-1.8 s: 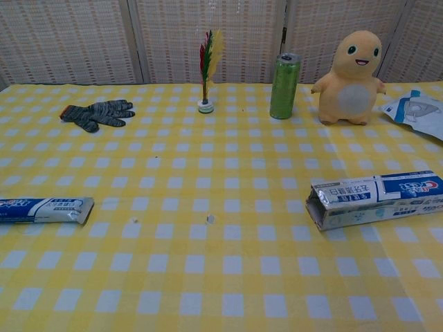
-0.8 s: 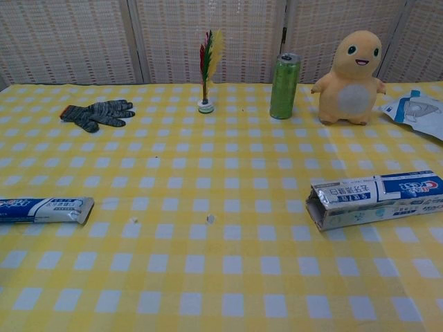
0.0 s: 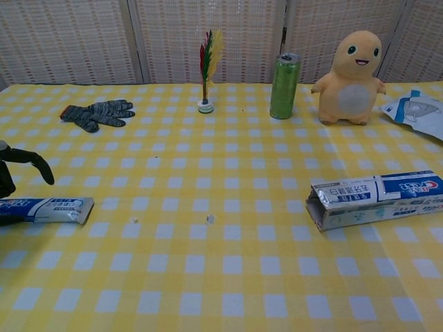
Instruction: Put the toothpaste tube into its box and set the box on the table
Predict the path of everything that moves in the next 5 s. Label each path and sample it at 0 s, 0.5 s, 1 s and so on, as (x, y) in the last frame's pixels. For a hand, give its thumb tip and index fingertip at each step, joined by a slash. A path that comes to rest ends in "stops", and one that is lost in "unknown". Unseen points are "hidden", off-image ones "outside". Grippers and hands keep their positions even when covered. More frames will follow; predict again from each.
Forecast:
blue and silver toothpaste tube: (28, 210) (28, 210) (28, 210) (26, 212) (29, 211) (45, 204) (45, 190) (47, 179) (44, 178) (38, 172) (41, 129)
blue and white toothpaste box: (381, 200) (381, 200) (381, 200) (381, 200) (381, 200) (381, 200) (381, 200) (381, 200) (381, 200) (377, 196) (361, 171)
left robot hand: (24, 217)/(53, 184) (49, 215)/(73, 186) (62, 216)/(83, 190) (62, 220)/(78, 197) (65, 214)/(75, 191) (59, 191)/(69, 162) (35, 163)/(47, 126) (17, 151)/(27, 107) (14, 150)/(25, 107) (11, 144)/(22, 101) (11, 95)/(19, 47)
right robot hand: outside outside outside outside outside outside (439, 209)/(392, 144) (417, 211)/(376, 152) (401, 208)/(373, 170) (392, 203)/(374, 174) (376, 184)/(365, 151)

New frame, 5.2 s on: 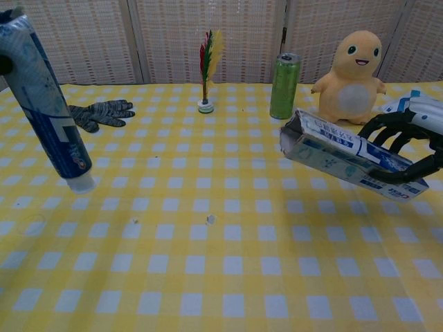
blue and silver toothpaste tube: (45, 104) (51, 15) (72, 0) (106, 0) (128, 0) (133, 0) hidden hidden hidden hidden hidden
blue and white toothpaste box: (353, 156) (309, 137) (255, 140) (205, 143) (183, 135) (176, 116) (173, 90) (173, 98) (184, 106) (228, 128) (283, 156)
right robot hand: (369, 173)/(359, 138) (326, 161)/(323, 125) (272, 169)/(275, 132) (225, 173)/(229, 137) (202, 166)/(207, 130) (194, 150)/(202, 114) (191, 129)/(201, 93) (193, 128)/(200, 90) (202, 129)/(205, 91) (241, 145)/(240, 107) (290, 169)/(283, 134)

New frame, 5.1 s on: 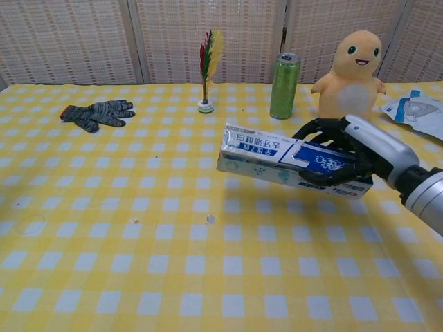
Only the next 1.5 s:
blue and white toothpaste box: (294, 162) (293, 193) stops
right robot hand: (300, 174)/(292, 140) (297, 201)/(283, 156) (324, 176)/(309, 102) outside

